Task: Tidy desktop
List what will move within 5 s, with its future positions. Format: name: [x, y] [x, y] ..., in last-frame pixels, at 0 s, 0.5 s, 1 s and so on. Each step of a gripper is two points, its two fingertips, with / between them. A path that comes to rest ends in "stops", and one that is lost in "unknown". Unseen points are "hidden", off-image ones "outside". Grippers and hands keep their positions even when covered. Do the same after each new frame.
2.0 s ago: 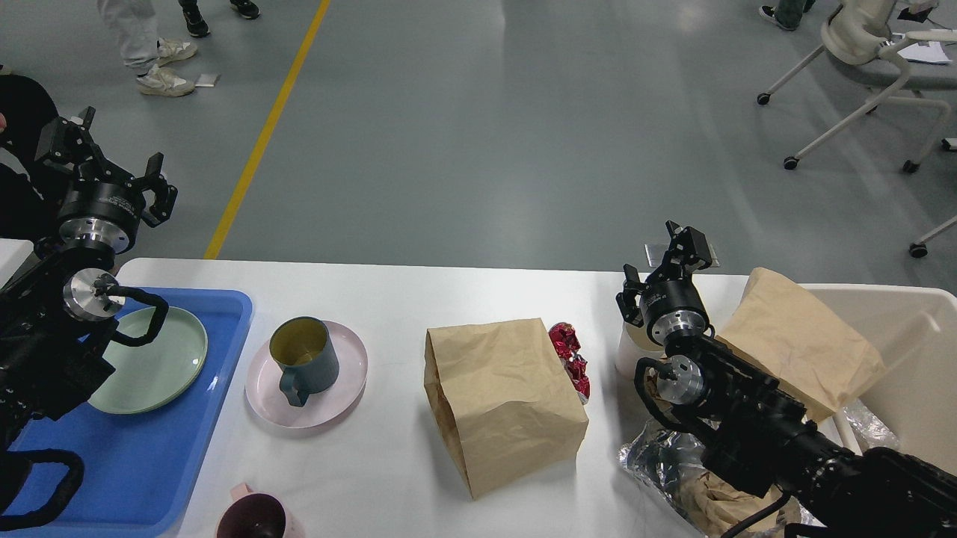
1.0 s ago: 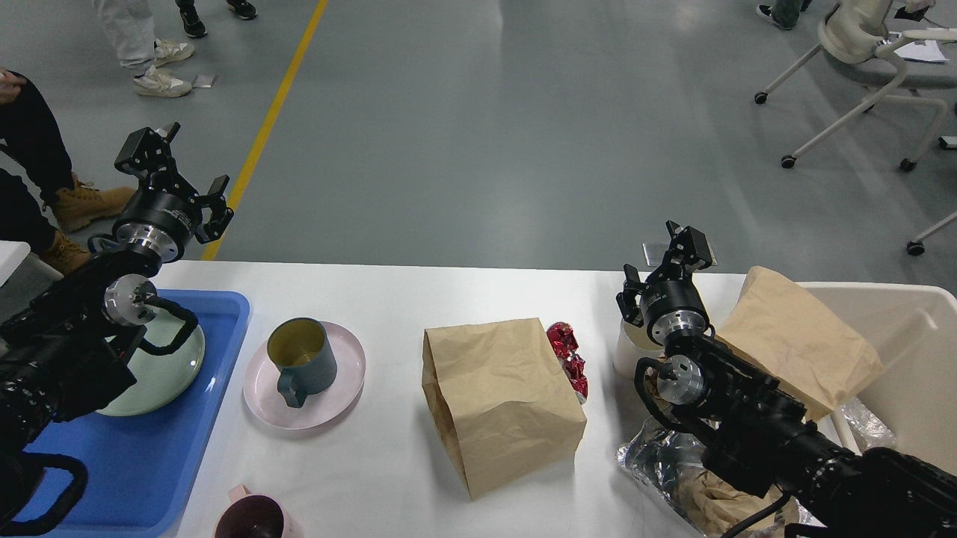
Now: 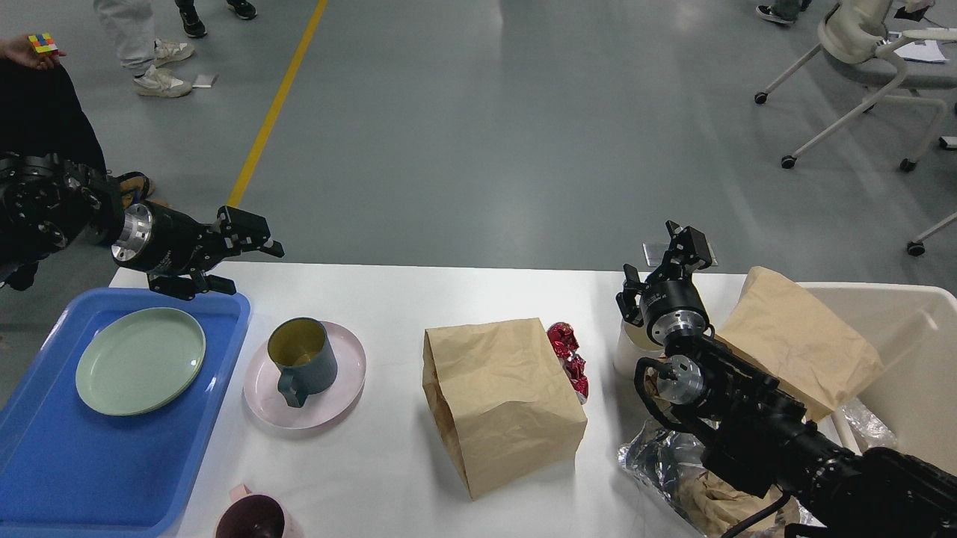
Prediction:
dark teal mug: [304, 360] [304, 360] [304, 360] [304, 360] [304, 360] [304, 360] [302, 360] [287, 360] [230, 332] [63, 400] [29, 447]
robot's left gripper: [283, 258]/[235, 287] [274, 295]/[215, 311] [282, 307]/[219, 315] [290, 312]/[229, 315] [304, 331]/[247, 336] [296, 343]/[269, 345] [281, 347]/[280, 347] [262, 350]/[262, 350] [188, 309]/[188, 309] outside outside

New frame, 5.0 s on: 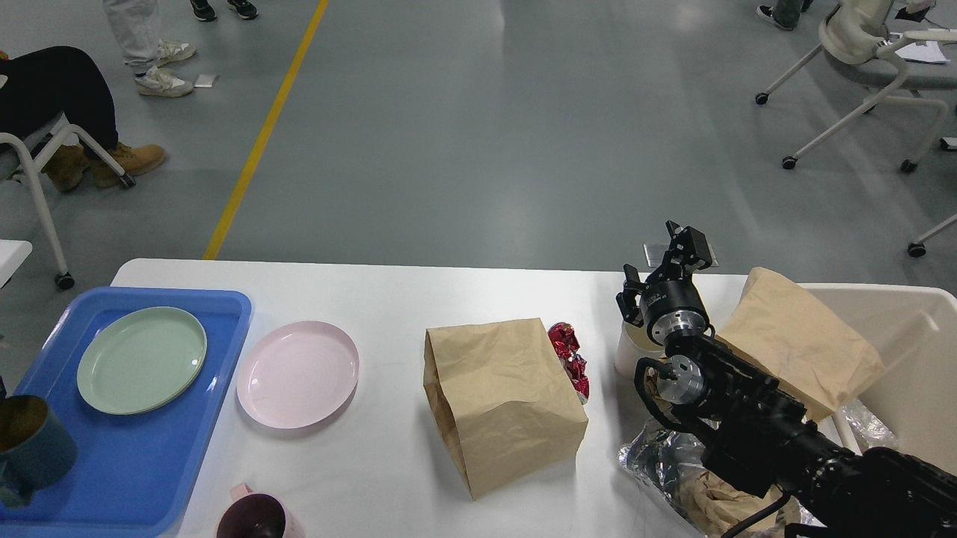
dark teal mug: [30, 447] [17, 451] [16, 457] stops
pink mug: [257, 522] [257, 522] [257, 522] [257, 522] [257, 522] [257, 522] [257, 522] [257, 522] [259, 523] [257, 482] [208, 432]
robot's left gripper: outside outside outside [148, 335]/[76, 354] [234, 445]/[159, 449] [248, 488]/[173, 488] [266, 532]/[192, 529] [252, 537]/[202, 536] [227, 528]/[227, 528] [228, 493]/[228, 493] [141, 429]/[141, 429]

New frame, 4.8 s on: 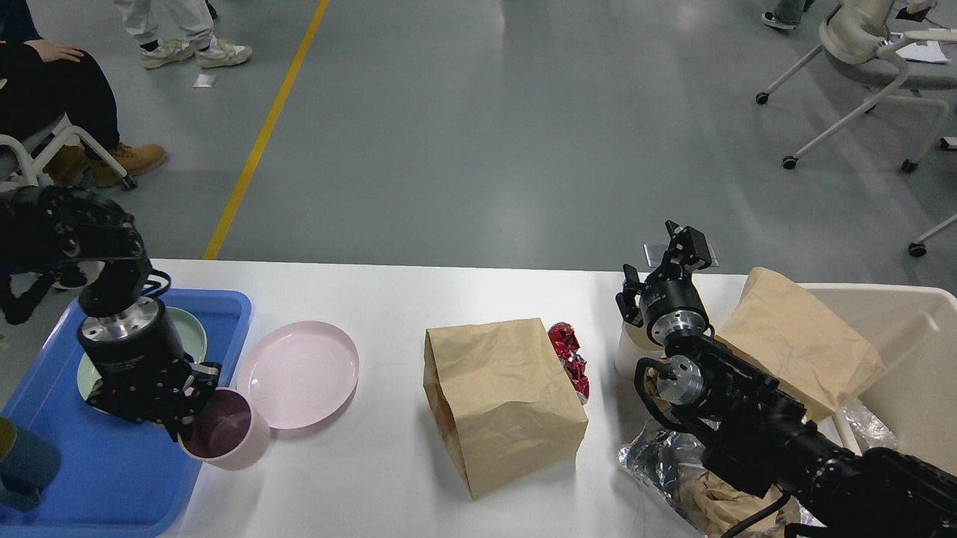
pink mug: [224, 427] [182, 438] [139, 449] [121, 455] [113, 455] stops
pink plate: [299, 374] [299, 374] [299, 374] [299, 374] [299, 374] [299, 374] [299, 374] [299, 374] [299, 374] [299, 377] [308, 402]
robot's left gripper: [189, 432]/[189, 432] [96, 438]/[96, 438] [86, 460]/[84, 461] [104, 457]/[65, 469] [111, 385]/[32, 405] [169, 291]/[92, 298] [272, 352]/[214, 364] [296, 381]/[243, 399] [292, 398]/[241, 415] [282, 412]/[250, 423] [266, 448]/[266, 448]

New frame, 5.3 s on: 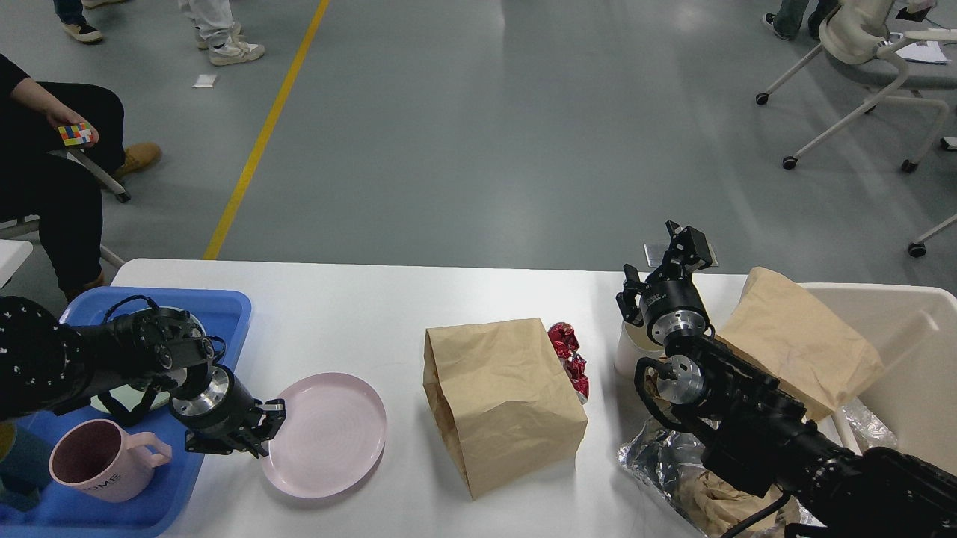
pink plate: [323, 435] [285, 386] [219, 319] [164, 332] [133, 344] [120, 344] [139, 356] stops
robot's left gripper: [262, 439]/[262, 439] [236, 390]/[236, 390] [139, 334]/[139, 334] [93, 362]/[93, 362] [63, 367]/[63, 367] [52, 362]/[37, 369] [59, 305]/outside [114, 248]/[71, 295] [110, 187]/[104, 245] [113, 86]/[159, 145] [235, 122]/[276, 172]

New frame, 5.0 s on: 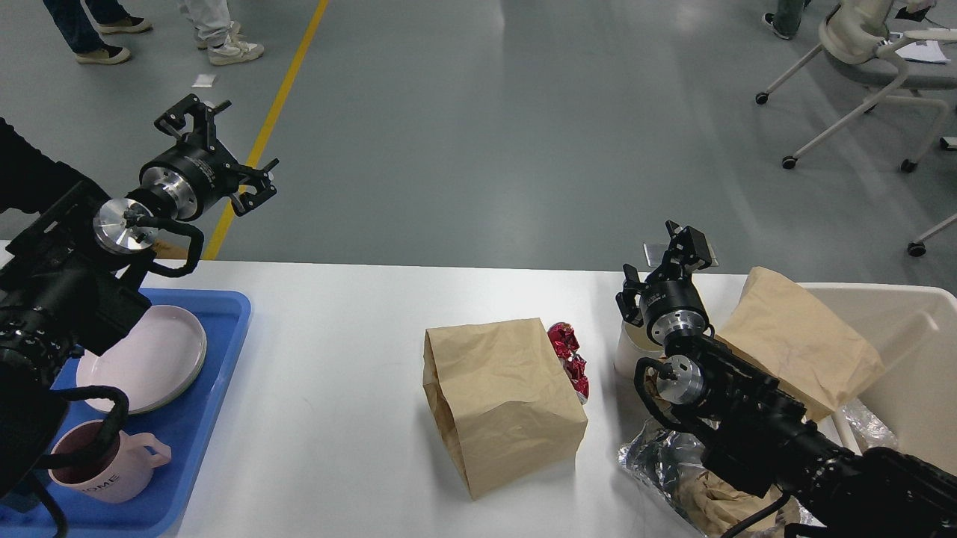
robot's left gripper: [234, 117]/[275, 168] [277, 180]/[314, 226] [273, 206]/[310, 250] [224, 192]/[276, 226] stops
robot's right gripper: [668, 222]/[629, 262] [668, 222]/[629, 262] [668, 222]/[629, 262] [668, 223]/[630, 262] [668, 222]/[630, 262] [665, 215]/[627, 255] [835, 151]/[784, 194] [836, 161]/[787, 204] [829, 161]/[780, 203] [704, 189]/[700, 237] [658, 233]/[691, 274]

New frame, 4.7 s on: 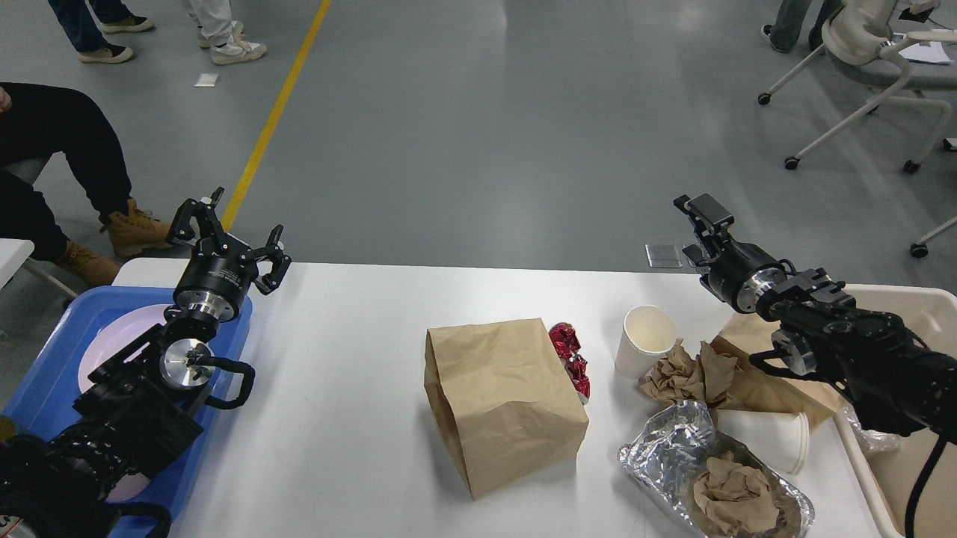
white paper cup: [644, 341] [644, 341] [644, 341] [644, 341] [644, 341] [647, 331] [667, 253] [804, 208] hidden [906, 525] [906, 525]
robot's right gripper: [674, 201]/[684, 245] [652, 244]/[695, 279] [651, 279]/[711, 300] [635, 319]/[692, 337] [654, 332]/[675, 338] [664, 342]/[664, 342] [702, 234]/[702, 234] [860, 206]/[860, 206] outside [908, 306]/outside [793, 220]/[865, 250]

